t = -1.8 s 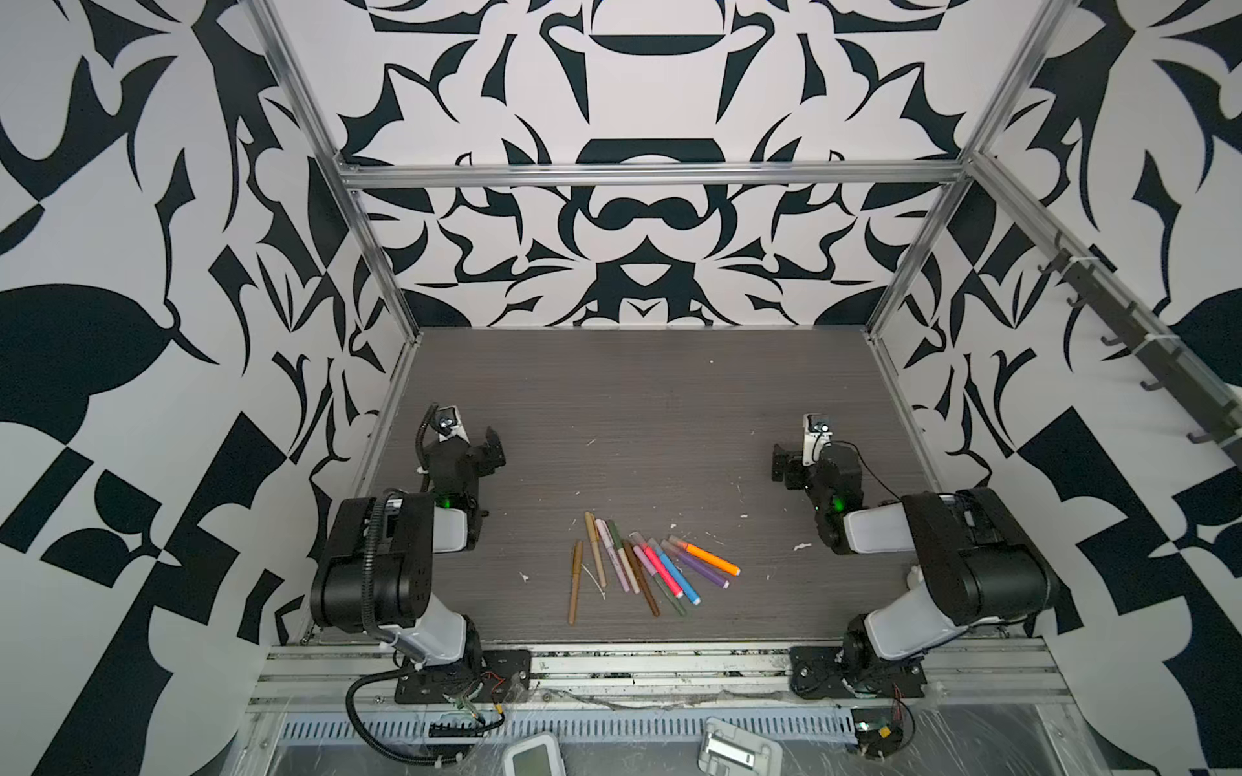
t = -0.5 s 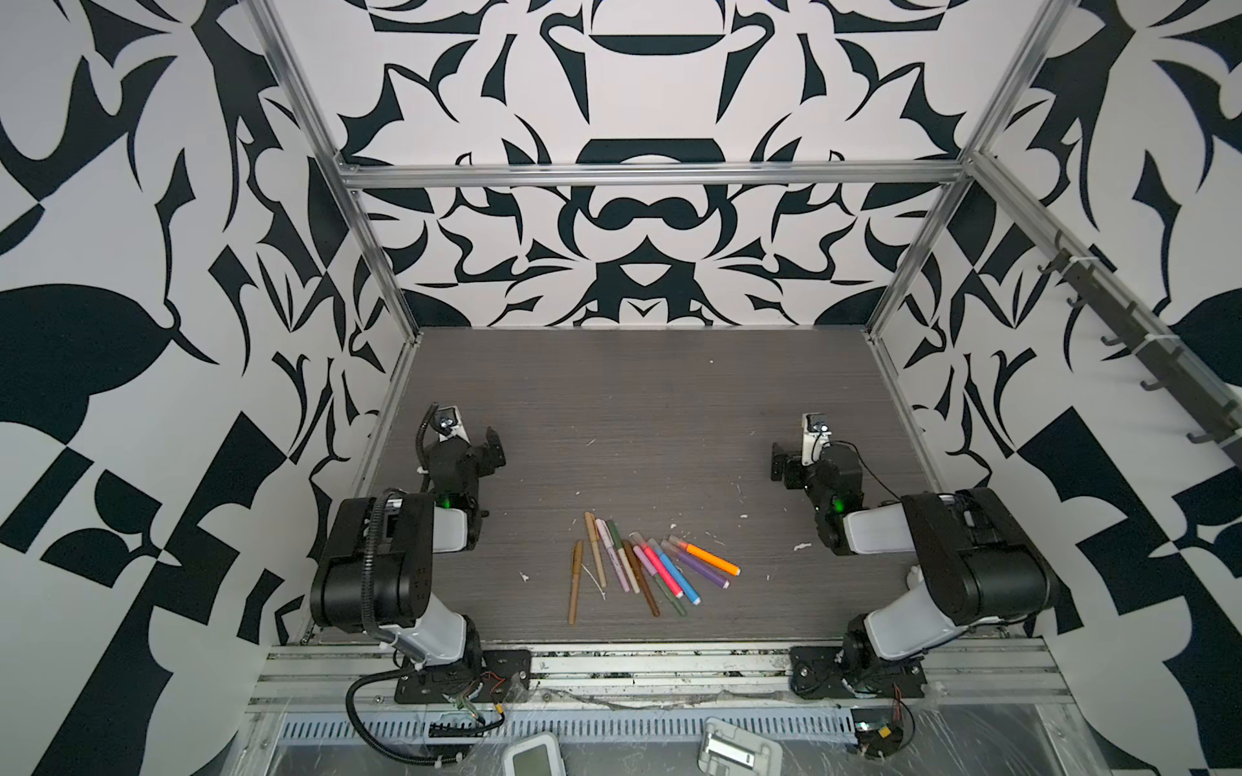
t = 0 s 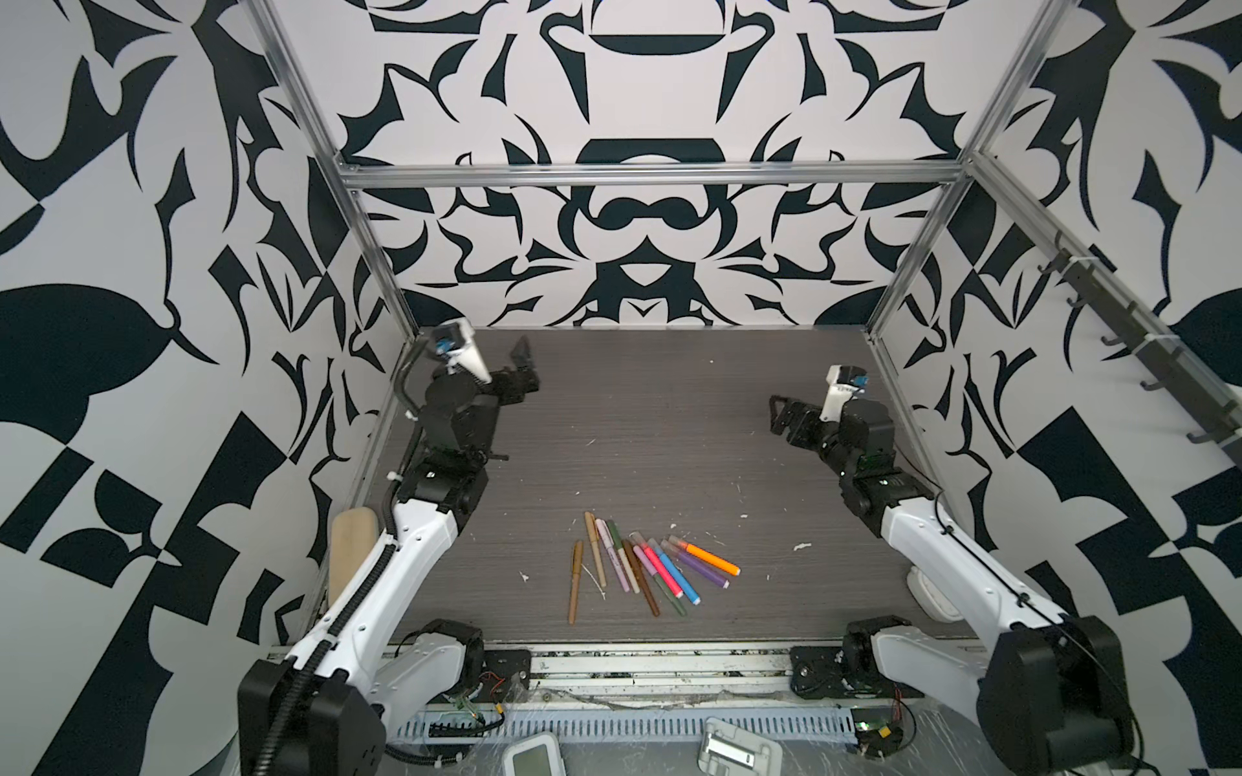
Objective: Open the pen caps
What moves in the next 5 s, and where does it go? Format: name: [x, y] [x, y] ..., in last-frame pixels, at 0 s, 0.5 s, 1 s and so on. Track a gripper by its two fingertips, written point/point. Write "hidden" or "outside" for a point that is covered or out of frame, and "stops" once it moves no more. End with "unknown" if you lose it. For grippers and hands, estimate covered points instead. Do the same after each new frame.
orange marker: [708, 557] [708, 557] [708, 557] [708, 557] [713, 546] [722, 525] [682, 521] [666, 523] [665, 521] [660, 511] [683, 511]
translucent orange cap: [677, 541] [677, 541] [677, 541] [677, 541] [691, 524] [707, 498] [670, 490] [656, 490] [656, 488] [650, 476] [629, 459]
robot's left gripper: [475, 348]/[530, 339] [529, 375]/[581, 387] [534, 379]/[586, 395] [580, 439]/[620, 430] [587, 464]/[623, 451] [591, 474]/[626, 457] [618, 487]/[644, 474] [647, 490]/[664, 481] [662, 488]/[667, 486] [666, 487]/[671, 484] [591, 408]/[596, 405]
robot's right gripper: [768, 402]/[807, 413] [701, 548]/[721, 539] [714, 560]/[725, 554] [719, 561]/[732, 555] [722, 567]/[735, 563] [733, 553]/[739, 551] [682, 546]/[687, 545] [663, 544]/[668, 543] [657, 541]/[673, 540] [659, 539]/[663, 539] [674, 566]/[679, 565]

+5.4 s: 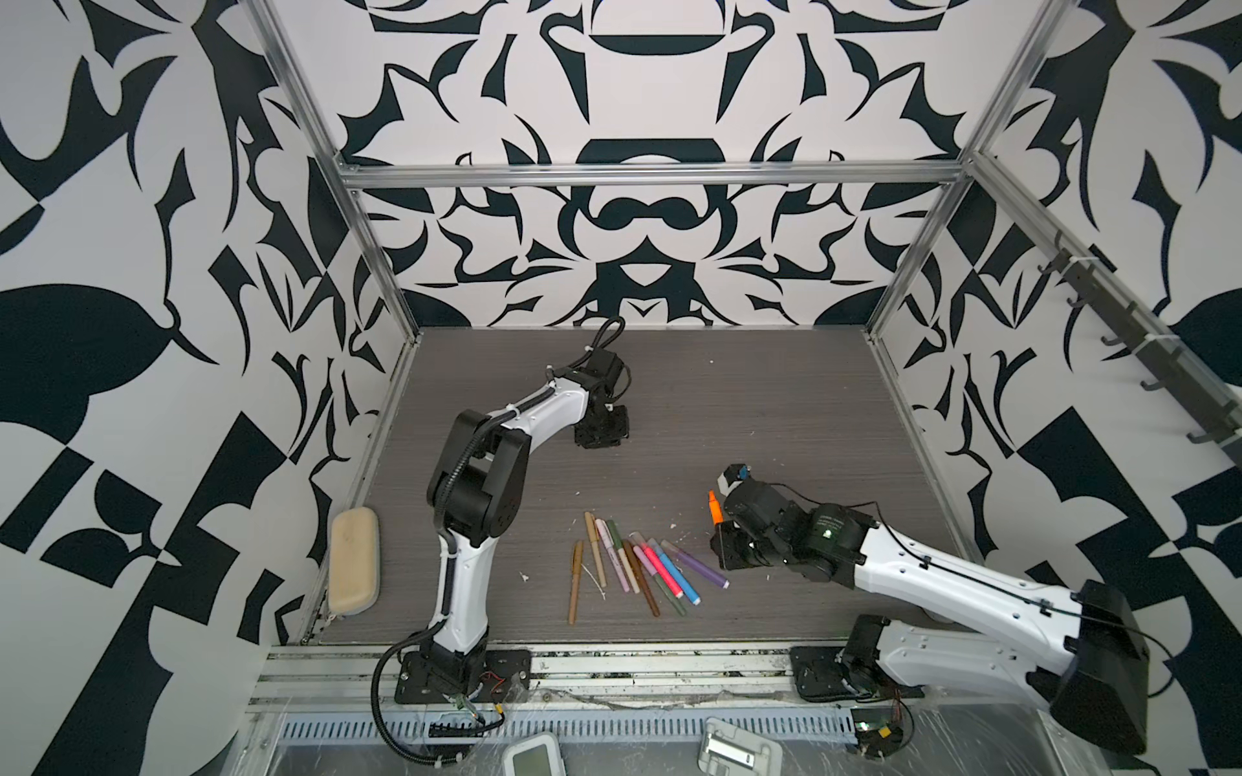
orange marker: [720, 520] [727, 521] [723, 502] [698, 465] [680, 452] stops
purple marker: [699, 566] [699, 566] [699, 566] [699, 566] [699, 566] [699, 566] [699, 566] [699, 565] [704, 559] [710, 549] [673, 532]
translucent purple cap: [668, 547] [668, 547] [668, 547] [668, 547] [668, 547] [668, 547] [668, 547] [669, 546] [676, 538] [691, 520] [656, 501]
robot's left gripper: [611, 442]/[617, 441] [600, 452]/[615, 452] [597, 447]/[619, 444] [559, 465]/[589, 460] [504, 484]/[554, 468] [513, 482]/[565, 465] [529, 488]/[578, 469] [538, 479]/[587, 466] [551, 488]/[598, 478] [587, 493]/[628, 479] [624, 499]/[650, 485]
robot's right gripper: [713, 544]/[719, 544] [730, 546]/[737, 545] [726, 525]/[732, 524] [692, 477]/[698, 476] [678, 464]/[691, 461] [680, 470]/[704, 464] [714, 559]/[734, 552] [707, 578]/[724, 571] [709, 573]/[721, 568] [711, 568]/[717, 566] [674, 549]/[679, 547]

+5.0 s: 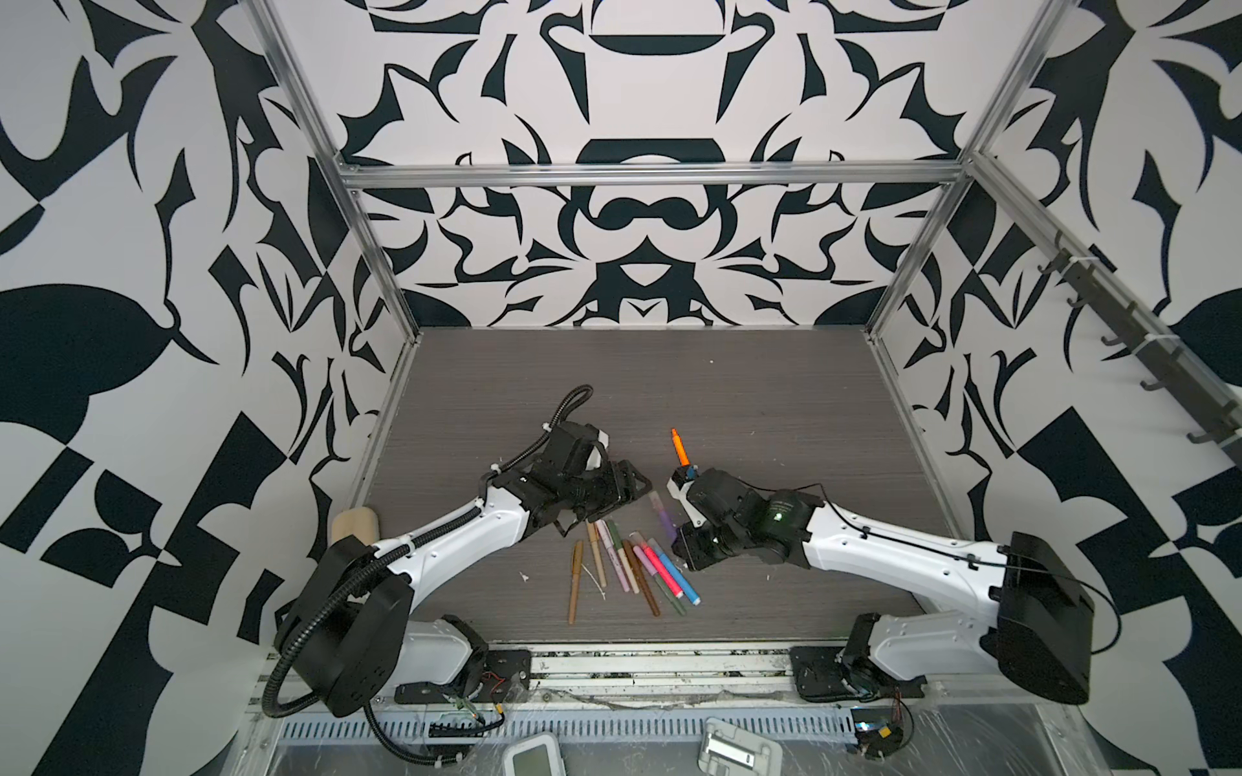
purple marker: [673, 532] [666, 528] [663, 524] [661, 518] [676, 525] [718, 536] [735, 542] [751, 547] stops
translucent purple cap: [656, 501] [650, 496] [648, 491] [648, 486] [621, 454] [583, 437] [585, 445] [588, 452] stops
robot's left gripper: [624, 499]/[650, 485] [636, 492]/[654, 481] [655, 487]/[660, 484] [661, 484]/[665, 481] [608, 394]/[613, 390] [582, 443]/[588, 441] [585, 446]/[591, 445] [587, 450]/[594, 449] stops
robot's right gripper: [674, 549]/[679, 547] [663, 542]/[668, 540] [664, 540]/[669, 538] [657, 536]/[666, 533] [655, 536]/[659, 534] [721, 552]/[726, 551] [741, 560]/[747, 559] stops

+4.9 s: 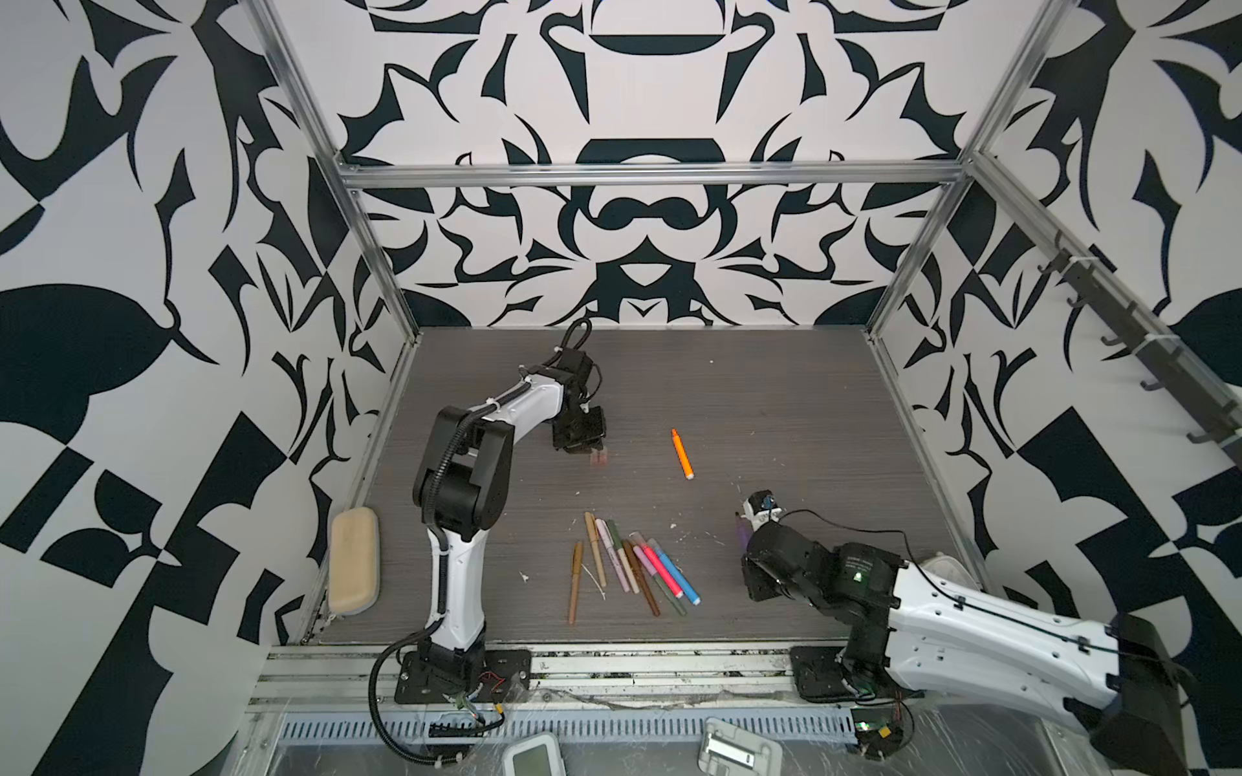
purple marker: [751, 545] [751, 545] [751, 545] [739, 511] [716, 448] [702, 444] [693, 444] [691, 447] stops
robot's left gripper: [592, 449]/[603, 447] [592, 452]/[602, 449] [594, 453]/[605, 449] [590, 435]/[606, 430] [537, 463]/[559, 460] [510, 494]/[534, 491] stops
robot's right gripper: [744, 562]/[749, 561] [744, 562]/[749, 561] [744, 561]/[750, 560] [742, 536]/[747, 535] [711, 454]/[715, 454] [696, 456]/[700, 457] [683, 453]/[698, 456] [682, 450]/[698, 453] [682, 451]/[699, 454] [671, 457]/[692, 453] [682, 457]/[696, 455]

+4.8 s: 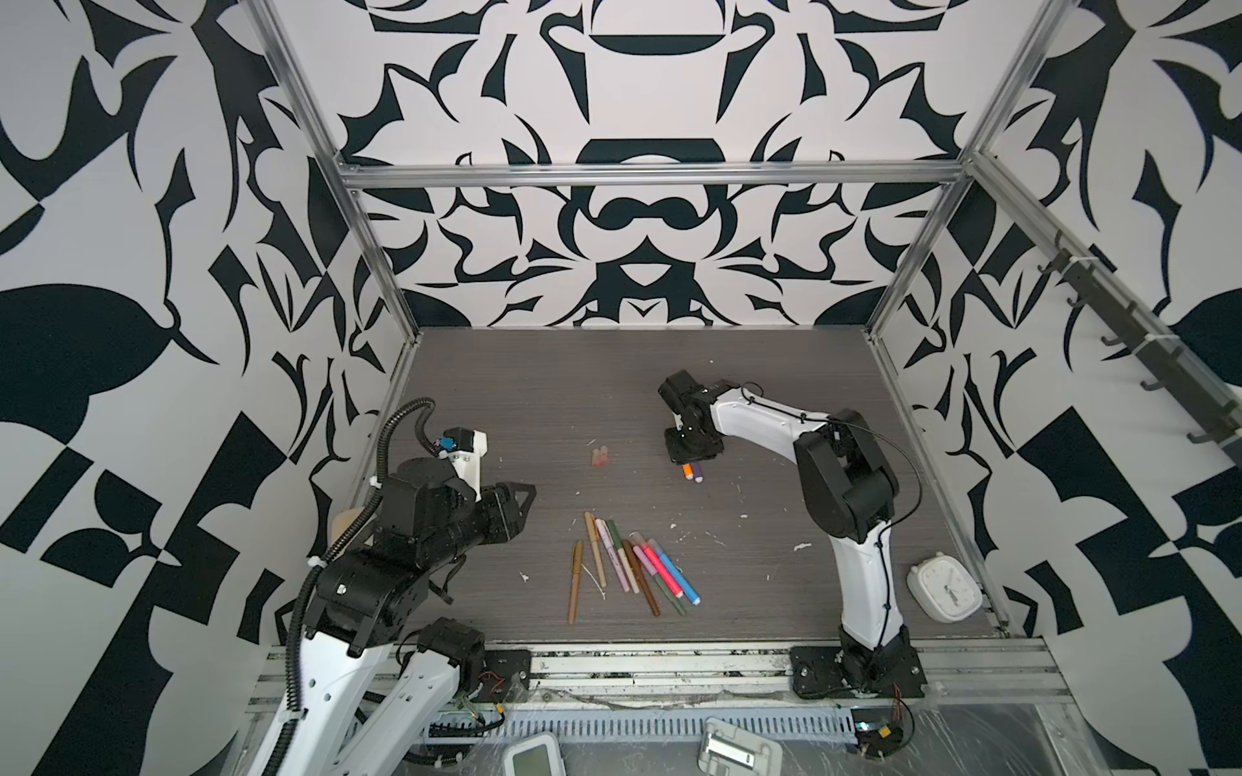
robot's left gripper: [512, 494]/[535, 490] [511, 494]/[535, 490] [512, 494]/[535, 491] [512, 495]/[536, 491] [528, 485]/[550, 480] [548, 484]/[568, 475] stops
robot's right gripper: [680, 458]/[694, 455] [682, 455]/[696, 454] [678, 455]/[702, 455] [674, 453]/[705, 452] [680, 529]/[705, 516] [679, 568]/[695, 559] [662, 582]/[701, 557] [686, 581]/[697, 573] [695, 575]/[695, 575] [686, 584]/[696, 578] [687, 591]/[697, 585]

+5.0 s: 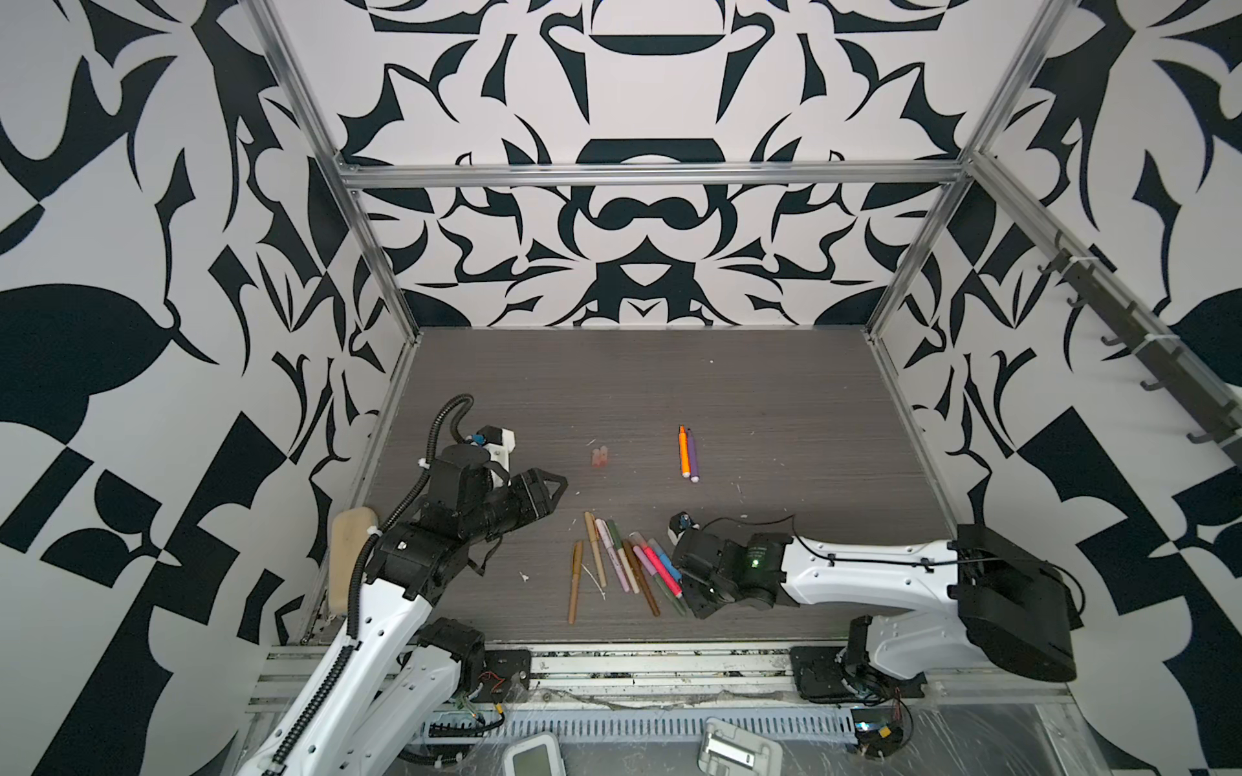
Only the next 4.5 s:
blue marker: [677, 576] [684, 573] [679, 564] [623, 539] [615, 533] [617, 533] [648, 550] [685, 552] [728, 544] [744, 541]
translucent blue cap: [654, 545] [664, 541] [661, 531] [603, 508] [598, 502] [602, 499] [556, 432] [549, 417] [569, 436] [582, 451]
robot's left gripper: [546, 492]/[566, 482] [545, 493]/[565, 483] [549, 495]/[571, 484] [588, 498]/[609, 488] [591, 494]/[608, 486] [603, 489]/[609, 487] [537, 399]/[542, 395] [562, 412]/[568, 409] [577, 438]/[583, 438] [583, 447]/[590, 447]
robot's right gripper: [687, 591]/[697, 585] [685, 595]/[699, 587] [694, 583]/[699, 580] [628, 559]/[633, 556] [619, 554]/[624, 551] [619, 554]/[624, 551] [642, 565]/[646, 563] [712, 557]/[717, 555] [751, 564]/[756, 563] [749, 568]/[753, 568]

